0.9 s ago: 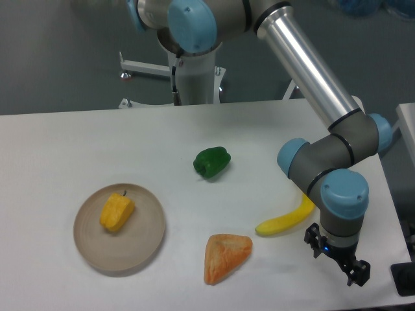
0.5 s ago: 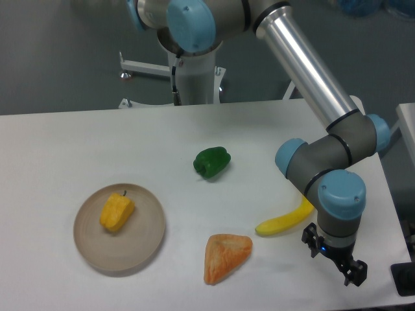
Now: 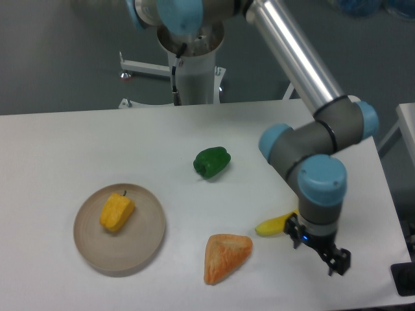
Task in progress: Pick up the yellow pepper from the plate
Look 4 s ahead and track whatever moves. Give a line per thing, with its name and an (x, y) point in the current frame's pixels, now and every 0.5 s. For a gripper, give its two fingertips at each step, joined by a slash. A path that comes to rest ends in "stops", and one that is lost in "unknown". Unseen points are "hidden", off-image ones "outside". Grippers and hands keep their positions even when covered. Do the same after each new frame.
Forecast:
yellow pepper: (117, 212) (117, 212) (117, 212) (117, 212) (117, 212) (116, 212) (113, 212) (130, 212) (152, 212)
gripper: (333, 274)/(300, 249) (279, 233)/(245, 214) (195, 211)/(162, 196) (147, 203)/(115, 188) (137, 206)/(106, 191) (130, 210)/(101, 194) (126, 210)/(105, 198) (122, 209)/(109, 202) (178, 205)/(164, 197)

